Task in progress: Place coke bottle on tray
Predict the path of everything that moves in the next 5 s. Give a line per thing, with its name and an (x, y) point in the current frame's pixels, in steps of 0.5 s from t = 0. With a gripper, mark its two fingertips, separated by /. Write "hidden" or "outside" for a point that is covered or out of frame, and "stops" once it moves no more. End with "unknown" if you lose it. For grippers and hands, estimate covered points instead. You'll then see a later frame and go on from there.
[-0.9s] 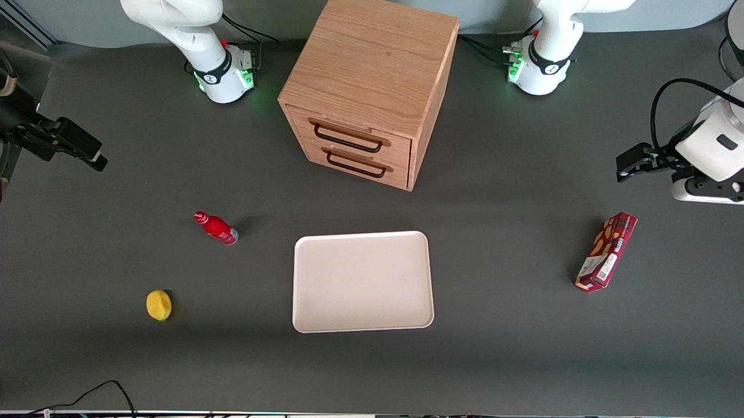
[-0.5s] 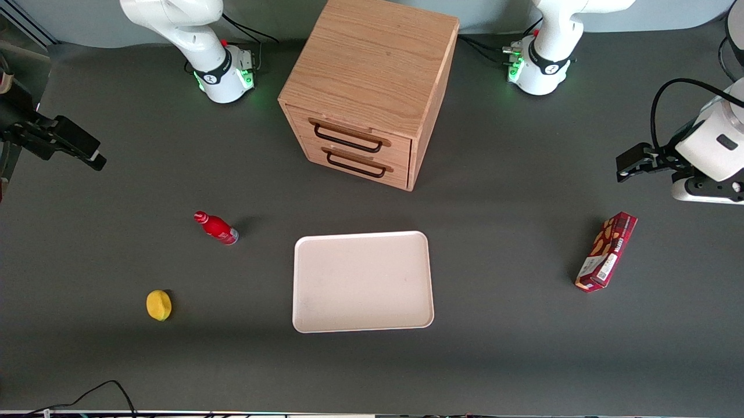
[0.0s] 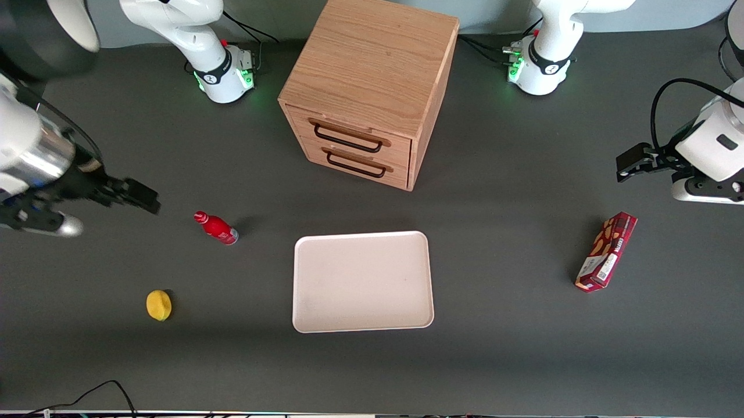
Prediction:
red coke bottle: (217, 229) (217, 229) (217, 229) (217, 229) (217, 229) (217, 229) (213, 234) (233, 252) (268, 275) (296, 296) (300, 307)
gripper: (114, 202)/(157, 209) (176, 235)/(211, 240) (184, 222)/(216, 226) (181, 212)/(212, 216) (189, 214)/(218, 218) (201, 216)/(211, 217) (199, 219)/(210, 220) (196, 223)/(210, 222) (259, 262)/(271, 261) (278, 284)/(289, 284) (280, 296)/(291, 296)

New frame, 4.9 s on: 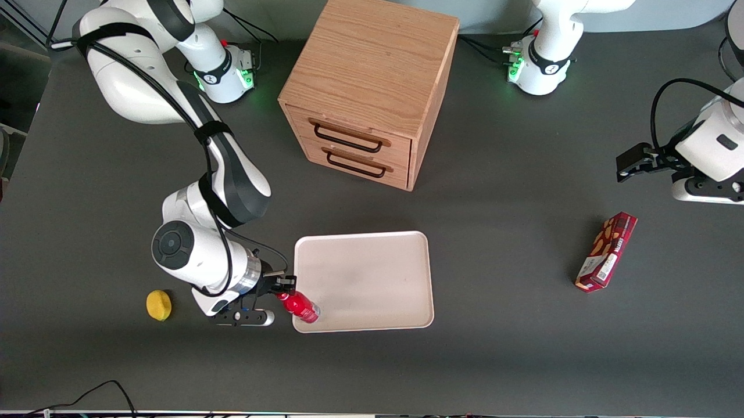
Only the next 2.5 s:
red coke bottle: (300, 305) (300, 314) (308, 316) stops
gripper: (281, 292)/(293, 292) (283, 299)/(294, 299) (288, 297)/(299, 297) (267, 306)/(302, 307) (178, 238)/(223, 241) (98, 164)/(145, 168)

